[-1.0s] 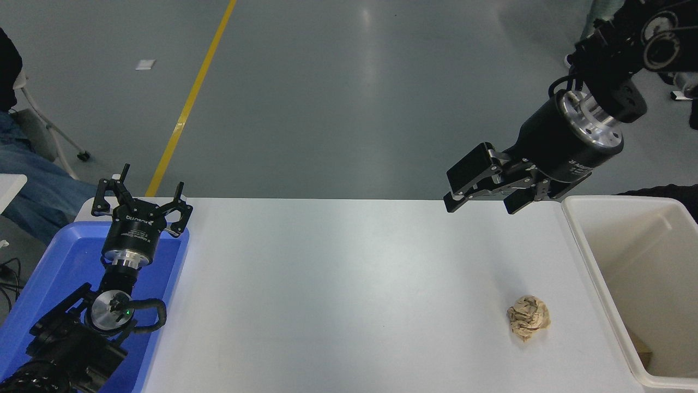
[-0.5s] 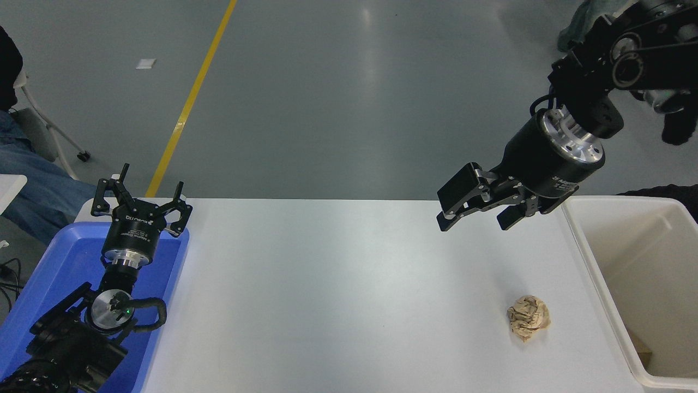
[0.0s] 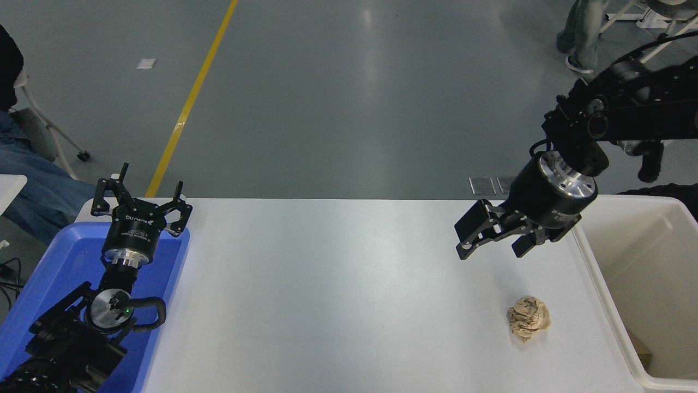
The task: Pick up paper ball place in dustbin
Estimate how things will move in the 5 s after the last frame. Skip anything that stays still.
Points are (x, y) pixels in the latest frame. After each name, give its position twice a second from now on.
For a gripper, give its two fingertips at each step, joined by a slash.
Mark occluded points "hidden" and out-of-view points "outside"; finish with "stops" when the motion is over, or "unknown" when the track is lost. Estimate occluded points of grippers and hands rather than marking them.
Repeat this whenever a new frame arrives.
crumpled brown paper ball: (529, 318) (529, 318) (529, 318) (526, 317) (568, 265) (614, 208) (660, 194) (686, 224) (666, 273) (650, 300) hidden
robot's right gripper: (461, 250)/(513, 248) (498, 286)/(542, 285) (513, 310)/(551, 310) (527, 312)/(527, 312) (570, 257)/(570, 257) (614, 198)/(614, 198) (662, 182)/(662, 182) outside (673, 265)/(673, 265) (639, 287)/(686, 311) (631, 286)/(676, 310)

